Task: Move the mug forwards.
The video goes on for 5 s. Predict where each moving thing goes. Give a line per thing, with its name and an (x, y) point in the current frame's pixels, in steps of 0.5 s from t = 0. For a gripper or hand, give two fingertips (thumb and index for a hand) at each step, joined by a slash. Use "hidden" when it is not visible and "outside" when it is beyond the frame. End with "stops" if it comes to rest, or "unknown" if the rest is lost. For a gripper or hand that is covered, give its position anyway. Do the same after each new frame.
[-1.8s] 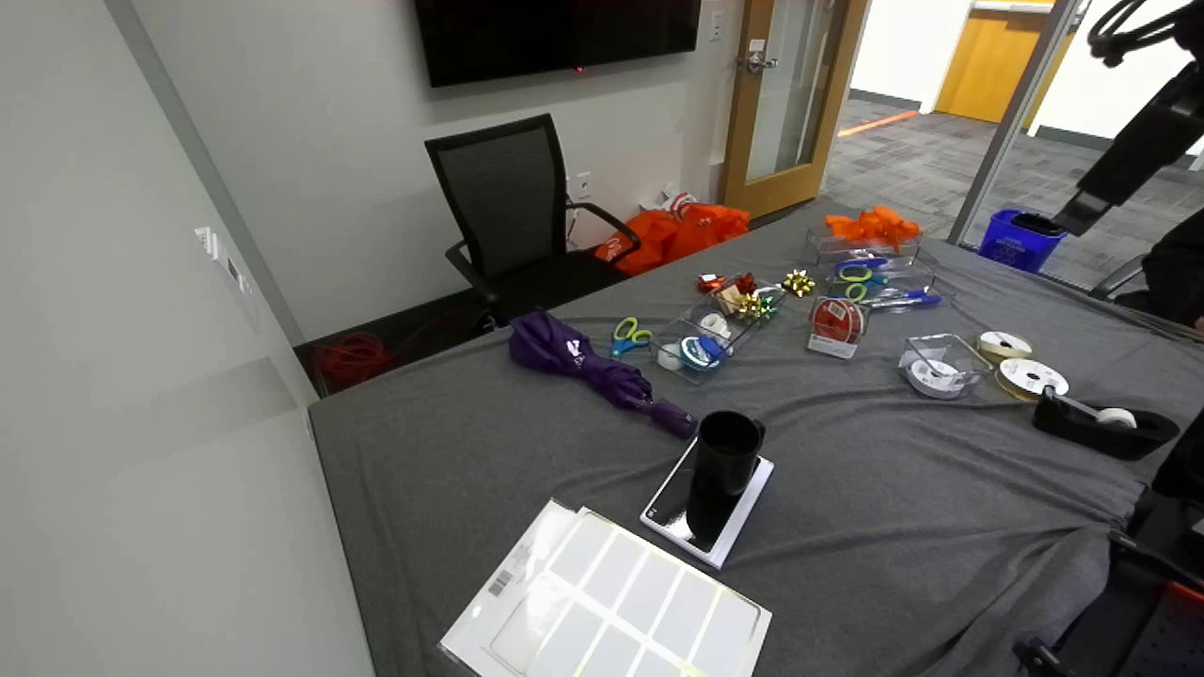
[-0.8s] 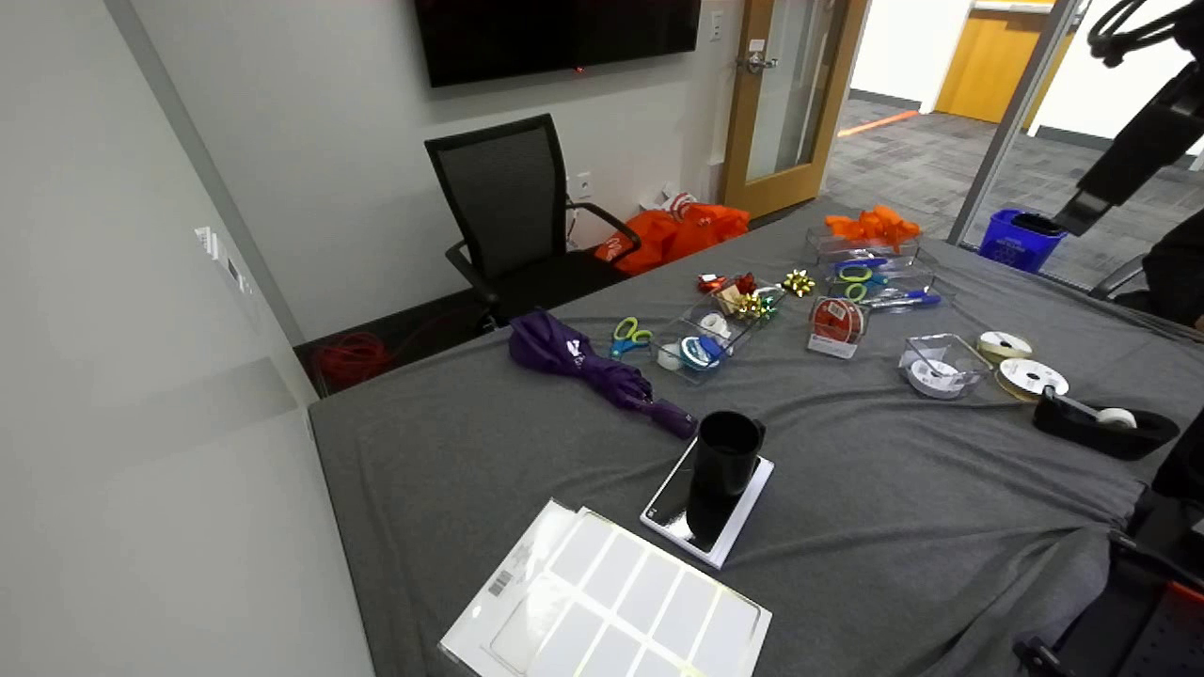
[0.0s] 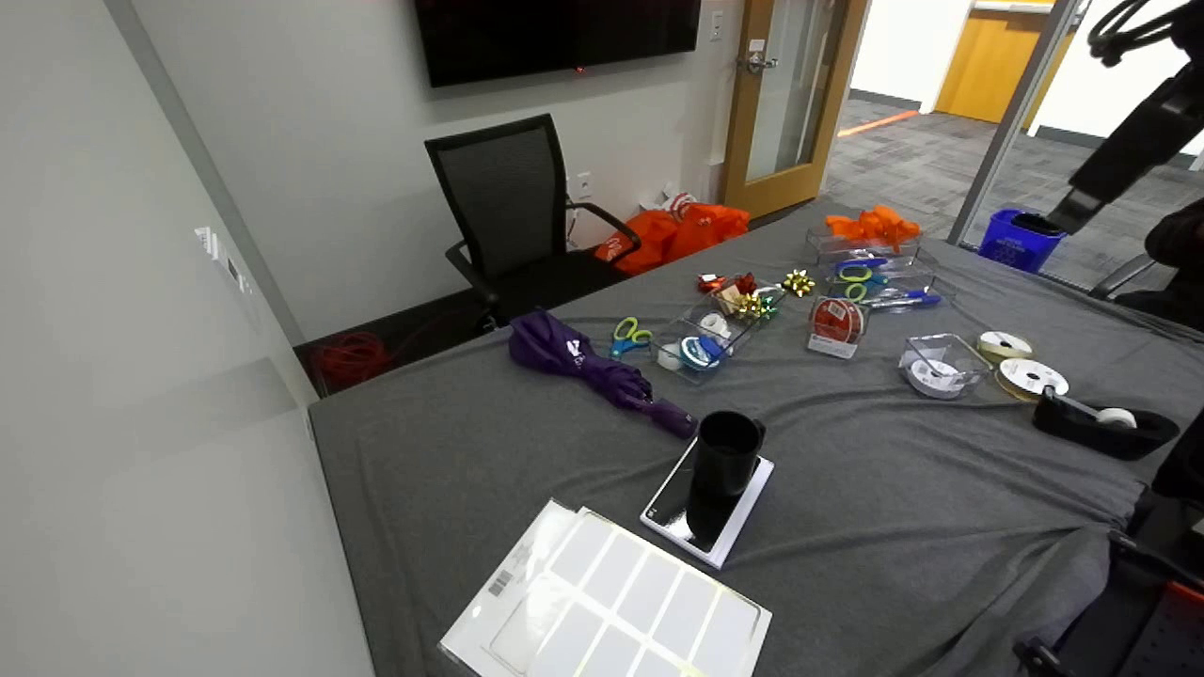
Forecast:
operator's hand: outside (1170, 259)/(1151, 271) (1139, 272)/(1119, 283) outside (1193, 218)/(1181, 228) (1185, 241)/(1169, 249) (1182, 216)/(1164, 224) (1187, 193)/(1171, 201) (1188, 219)/(1172, 227) (1184, 231)/(1167, 240) (1187, 235)/(1173, 244)
gripper: (1121, 173)/(1064, 224) (1031, 218)/(951, 230) (921, 268)/(842, 248) (861, 287)/(791, 252) (865, 297)/(795, 264) (831, 355)/(770, 322) (788, 385)/(738, 350) (783, 388)/(734, 353) (790, 418)/(741, 385) (786, 449)/(741, 415) (768, 464)/(729, 430)

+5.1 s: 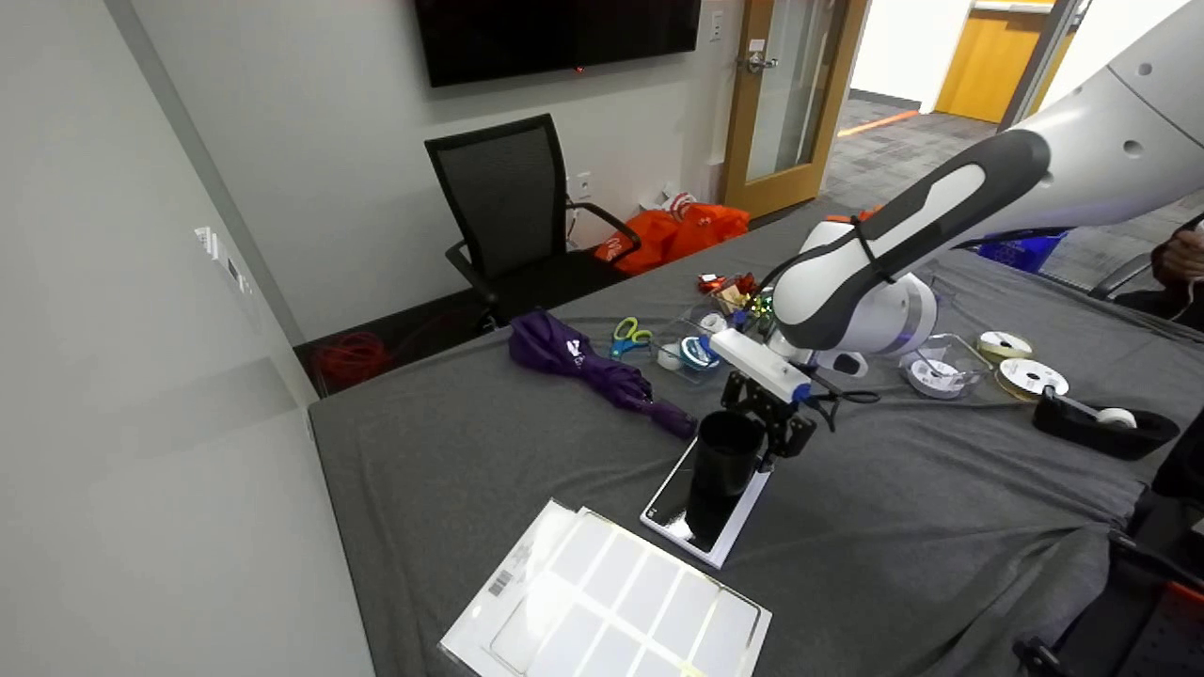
black mug: (728, 453) (721, 455) (787, 450) (858, 444) (929, 438) (967, 413) (978, 408) (999, 398) (1016, 418) (1015, 433) (1014, 440)
gripper: (762, 470)/(729, 440) (748, 467)/(737, 457) (759, 470)/(750, 463) (831, 464)/(818, 459) (911, 428)/(898, 428) (949, 394)/(937, 397) (948, 395)/(937, 398) (959, 389)/(950, 392) (973, 411)/(966, 415) (975, 427)/(967, 434) (978, 408)/(955, 426)

